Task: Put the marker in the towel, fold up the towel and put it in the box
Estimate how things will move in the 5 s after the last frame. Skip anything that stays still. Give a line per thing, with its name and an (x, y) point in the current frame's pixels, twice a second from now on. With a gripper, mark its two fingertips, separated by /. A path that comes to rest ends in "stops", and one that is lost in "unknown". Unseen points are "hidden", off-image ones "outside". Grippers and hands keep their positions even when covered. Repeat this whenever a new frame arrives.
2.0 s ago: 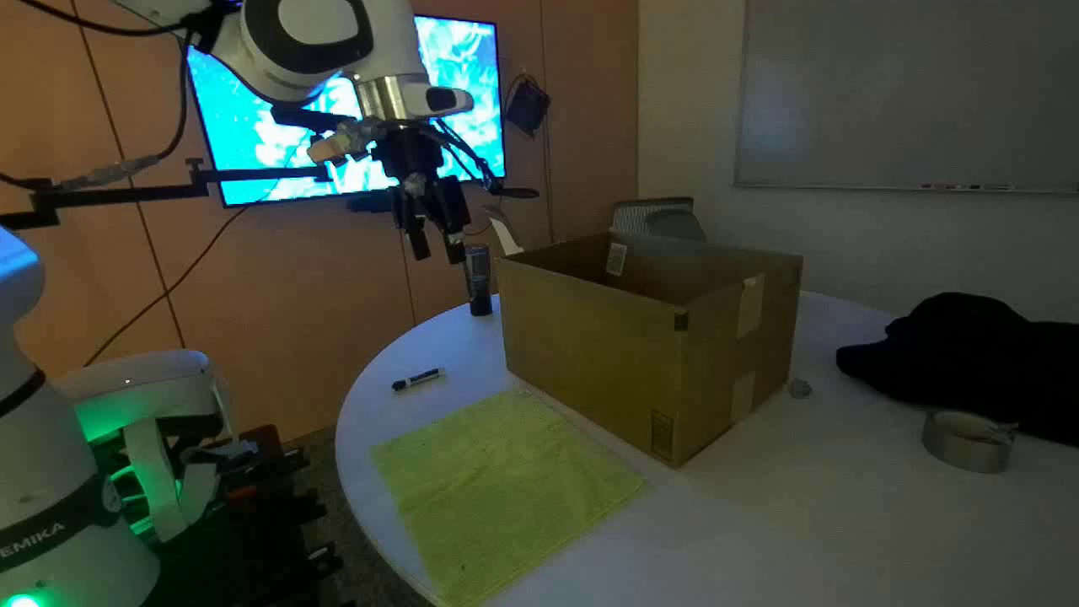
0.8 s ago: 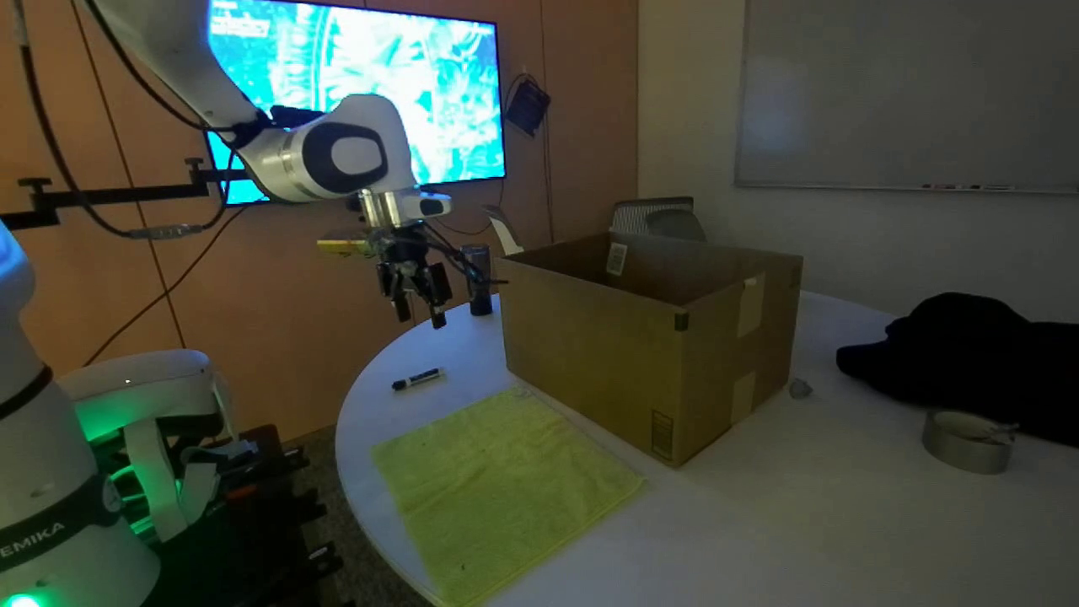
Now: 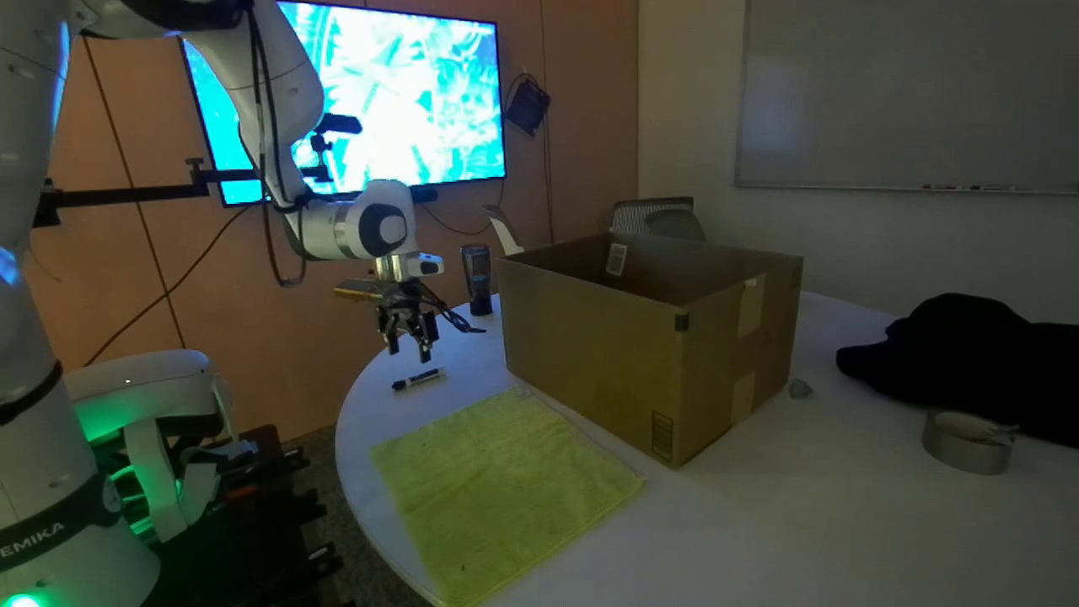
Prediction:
black and white marker: (418, 379) (418, 379) (418, 379) (418, 379) (417, 379) (419, 379) (440, 376) (474, 403) (502, 432) (500, 448) (499, 452)
gripper: (426, 360)/(396, 354) (431, 372)/(402, 364) (434, 378)/(407, 369) (436, 386)/(410, 377) (427, 381)/(415, 377) (421, 381)/(415, 380) (447, 378)/(441, 376) (482, 405)/(476, 403) (512, 434)/(506, 432) (507, 452)/(502, 450) (508, 462)/(498, 456)

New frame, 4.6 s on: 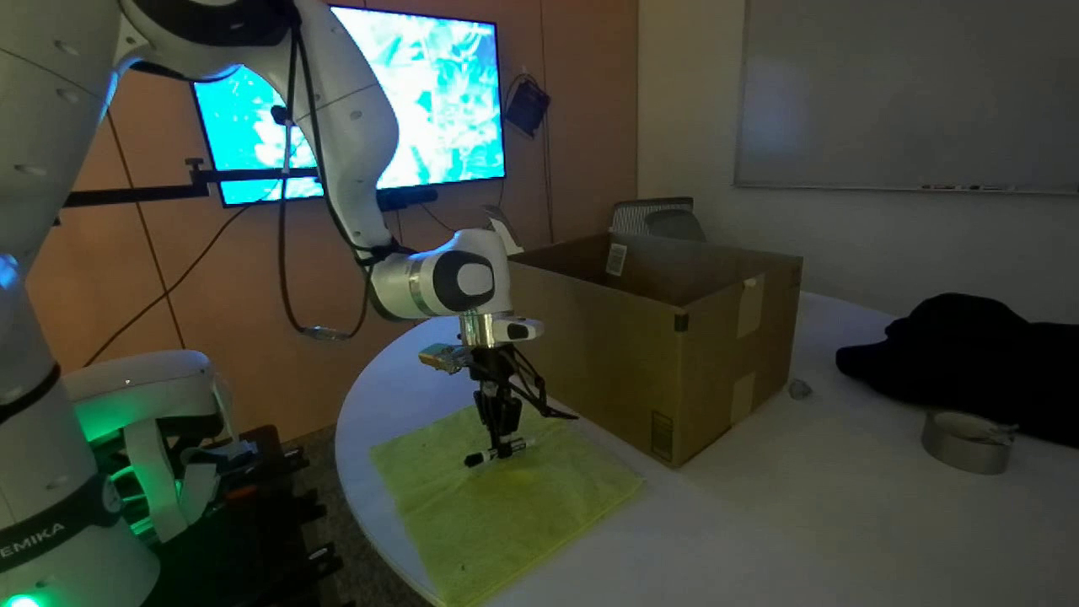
gripper: (505, 456)/(500, 453) (510, 463)/(498, 455) (496, 451)/(475, 436) (448, 446)/(423, 430) (415, 449)/(385, 434) (411, 458)/(379, 441) (407, 459)/(387, 448) (404, 456)/(403, 455) (436, 450)/(435, 449) (459, 464)/(459, 462) (467, 503)/(466, 501)

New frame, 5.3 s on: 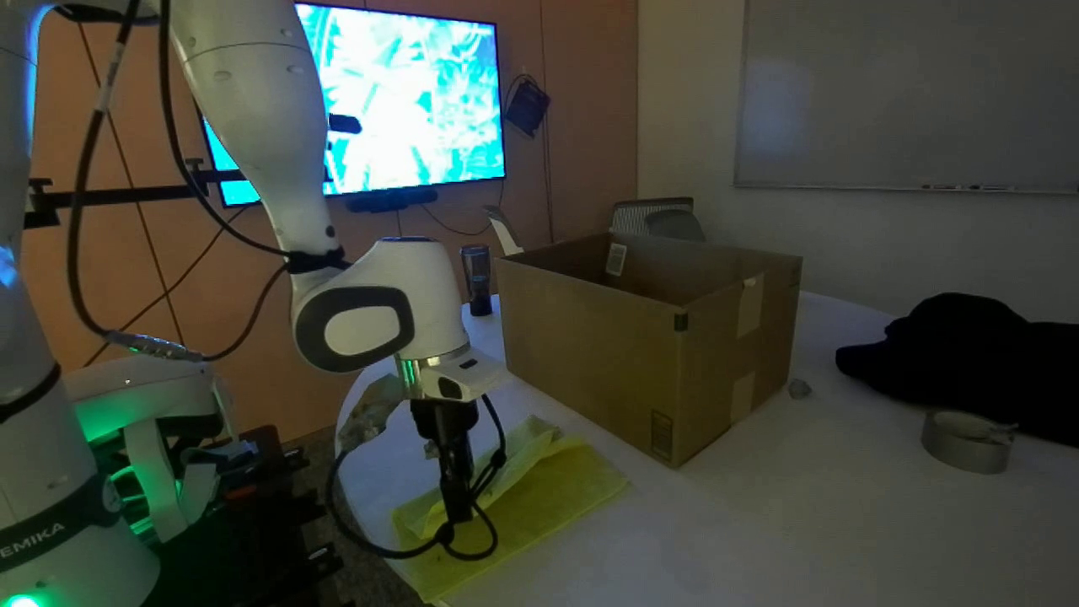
yellow towel: (499, 509) (499, 509) (499, 509) (499, 509) (499, 509) (499, 509) (499, 509) (501, 509) (514, 509) (525, 506) (524, 501)
gripper: (469, 515)/(469, 513) (464, 523)/(464, 515) (458, 517)/(459, 487) (454, 481)/(451, 450) (454, 451)/(442, 428) (444, 461)/(430, 439) (450, 487)/(433, 461) (477, 491)/(454, 463) (516, 500)/(489, 473) (529, 504)/(513, 490) (523, 489)/(522, 488)

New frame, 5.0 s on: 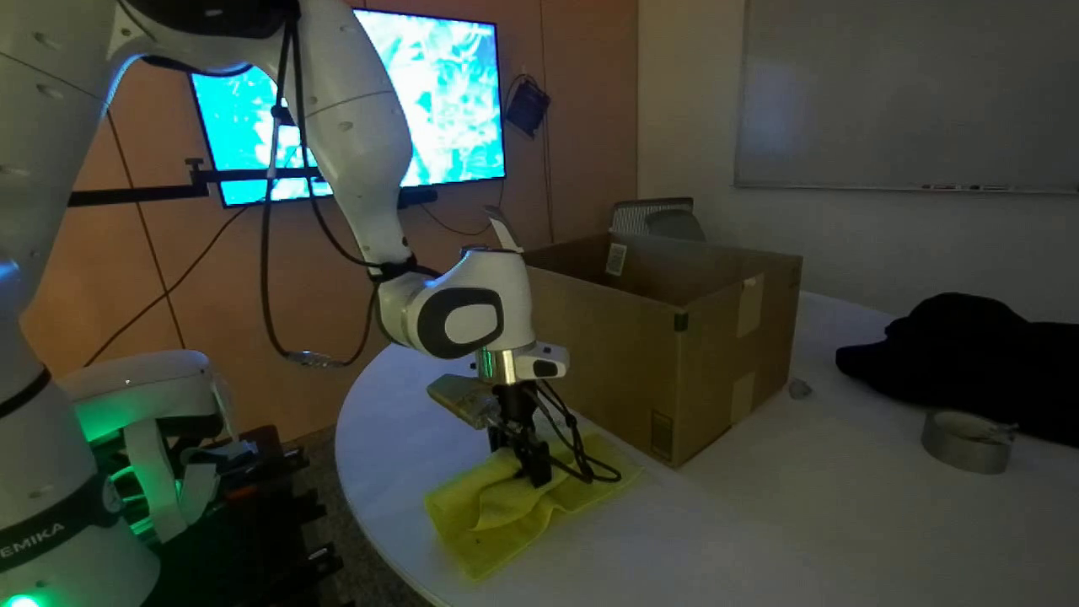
yellow towel: (524, 501) (516, 458) (526, 361) (537, 260) (583, 224) (602, 261) hidden hidden hidden hidden hidden
gripper: (523, 489)/(522, 488) (526, 438)/(525, 437) (536, 348)/(535, 348) (552, 241)/(552, 241) (593, 206)/(593, 206) (610, 243)/(610, 243) (618, 266)/(602, 270) (619, 233)/(581, 242) (573, 200)/(532, 208) (493, 204)/(453, 211) (394, 253)/(363, 257)

